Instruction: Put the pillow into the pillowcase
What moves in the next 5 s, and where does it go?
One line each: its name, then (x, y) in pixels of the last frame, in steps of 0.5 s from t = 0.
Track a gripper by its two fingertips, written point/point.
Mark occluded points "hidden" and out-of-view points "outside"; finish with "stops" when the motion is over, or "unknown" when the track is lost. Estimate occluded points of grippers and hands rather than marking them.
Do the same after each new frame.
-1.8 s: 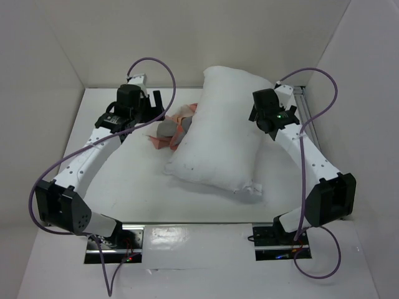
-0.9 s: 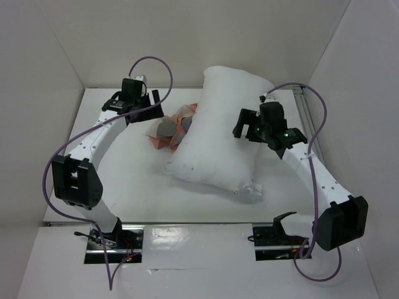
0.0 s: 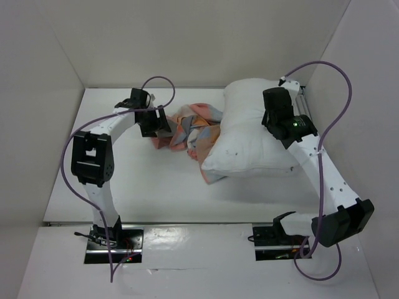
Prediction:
white pillow: (257, 131) (260, 138) (260, 140) (260, 140) (266, 140) (276, 140) (282, 139) stops
orange and grey checked pillowcase: (195, 135) (195, 135) (195, 135) (195, 134) (191, 135) (182, 136) (174, 137) (167, 136) (150, 123) (138, 123) (137, 127)
robot's left gripper: (157, 136)/(170, 131) (148, 116)/(148, 116) (164, 112)/(182, 109) (174, 130)/(176, 130) (120, 99)/(120, 99) (108, 91)/(108, 91) (110, 87)/(110, 87) (97, 75)/(97, 75) (84, 83)/(84, 83) (93, 103)/(93, 103) (98, 102)/(98, 102)
robot's right gripper: (274, 117)/(274, 117) (251, 114)/(275, 118) (223, 124)/(245, 123) (228, 123)/(250, 122) (211, 124)/(233, 122) (223, 142)/(240, 142) (172, 141)/(192, 135) (182, 141)/(201, 138) (179, 109)/(179, 109) (185, 102)/(203, 102) (144, 162)/(162, 154)

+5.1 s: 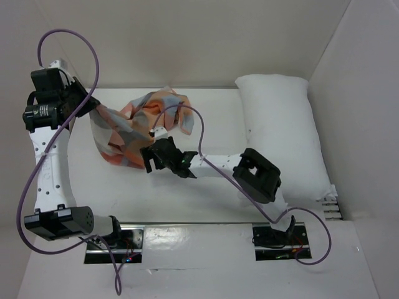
orange and grey checked pillowcase: (137, 127) (137, 127) (149, 129) (158, 131) (158, 131) (158, 131) (158, 131) (162, 123) (163, 114) (192, 118) (203, 120)
robot's left gripper: (98, 102)/(98, 102) (97, 100)/(97, 100) (102, 98)/(102, 98) (154, 113)/(173, 114) (145, 147)/(153, 146) (154, 180)/(169, 173) (162, 174)/(167, 171) (145, 146)/(145, 146) (120, 96)/(120, 96) (133, 137)/(141, 135) (178, 157)/(191, 156)
robot's right gripper: (145, 162)/(163, 154) (139, 166)/(156, 158) (162, 155)/(162, 155) (188, 155)/(206, 154) (192, 133)/(198, 132) (166, 121)/(179, 119) (172, 124)/(172, 124) (172, 96)/(172, 96) (178, 65)/(178, 65) (233, 78)/(233, 78) (226, 82)/(226, 82)

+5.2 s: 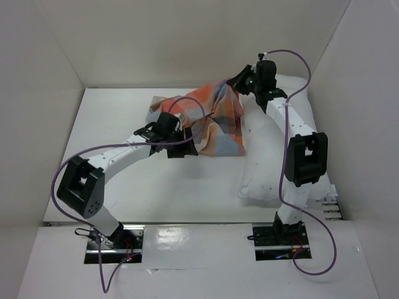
orange and grey checked pillowcase: (203, 120) (204, 120) (188, 111) (159, 103) (160, 119) (161, 124) (161, 124) (159, 124) (154, 127) (158, 145) (156, 145)
robot's left gripper: (183, 156)/(197, 153) (160, 128)/(174, 120) (157, 115)/(157, 115) (108, 74)/(108, 74) (116, 95)/(128, 91) (109, 101)/(118, 98) (100, 152)/(115, 140) (110, 129)/(110, 129) (90, 85)/(90, 85) (102, 100)/(119, 90) (157, 126)/(169, 125)
robot's right gripper: (228, 82)/(228, 82) (232, 86)/(232, 86) (232, 88)/(232, 88) (231, 96)/(231, 96) (211, 86)/(214, 87) (215, 105)/(227, 107) (204, 142)/(222, 143) (188, 144)/(192, 144) (194, 160)/(194, 160) (184, 166)/(201, 159) (210, 145)/(224, 147)

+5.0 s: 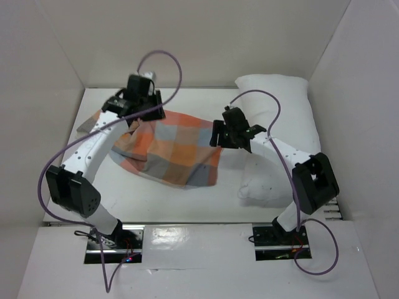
orange and grey checked pillowcase: (156, 145) (156, 145) (156, 145) (156, 145) (156, 145) (150, 135) (149, 136) (148, 136) (148, 138) (148, 140) (150, 141)
robot's left gripper: (157, 117)/(166, 116) (176, 178)/(192, 180) (188, 171)/(188, 171) (179, 163)/(197, 166) (184, 176)/(184, 176) (163, 130)/(163, 130) (158, 130)/(158, 130) (156, 139)/(156, 139) (148, 147)/(150, 147) (167, 139)/(178, 141) (180, 148)/(194, 148)
robot's right gripper: (210, 143)/(224, 145) (212, 154)/(227, 157) (218, 150)/(233, 155) (217, 153)/(234, 157) (214, 162)/(229, 166) (209, 158)/(221, 162) (195, 141)/(206, 145) (189, 134)/(200, 140) (196, 132)/(196, 132) (195, 120)/(195, 120) (197, 113)/(203, 117)

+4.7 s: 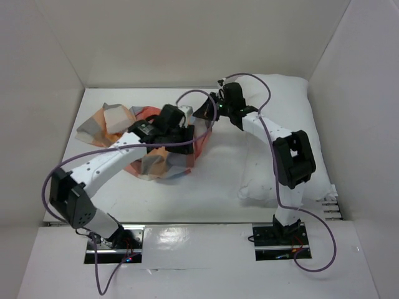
white pillow: (282, 138) (282, 138) (282, 138) (282, 138) (282, 138) (282, 138) (282, 138) (282, 138) (277, 139) (263, 135) (260, 136)
robot's left gripper: (182, 149)/(193, 151) (176, 141)/(184, 140) (162, 128)/(172, 126) (162, 134)/(173, 132) (172, 154)/(182, 154) (168, 154)/(183, 155) (179, 150)/(179, 150) (169, 144)/(169, 144) (172, 145)/(172, 145) (169, 150)/(169, 150) (169, 156)/(169, 156)
robot's right gripper: (194, 115)/(194, 115) (204, 118)/(212, 123) (196, 153)/(206, 154) (193, 166)/(199, 167) (189, 154)/(189, 154) (181, 145)/(181, 145) (178, 139)/(179, 139) (203, 114)/(223, 115) (254, 152)/(267, 154) (240, 129)/(240, 129) (230, 125)/(230, 125)

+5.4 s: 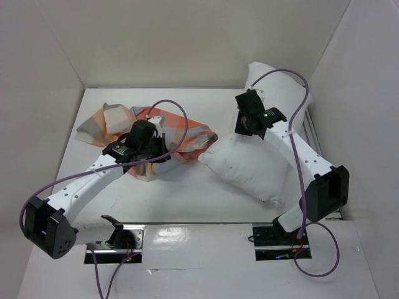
white pillow: (261, 138) (256, 136) (253, 129) (249, 121) (243, 120) (243, 120) (243, 120) (243, 118) stops
robot's left gripper: (170, 157)/(170, 157) (169, 159)/(169, 159) (168, 166)/(168, 166) (169, 168)/(169, 168) (164, 144)/(175, 145) (158, 128)/(172, 124) (171, 122)/(171, 122) (175, 108)/(175, 108) (184, 114)/(184, 114) (186, 107)/(186, 107) (185, 121)/(185, 121)
robot's right gripper: (241, 130)/(241, 130) (220, 139)/(220, 139) (216, 115)/(216, 115) (218, 106)/(218, 106) (214, 102)/(214, 102) (216, 104)/(216, 104) (216, 104)/(216, 104) (209, 106)/(209, 106) (211, 95)/(211, 95) (200, 88)/(215, 96) (211, 151)/(230, 153)

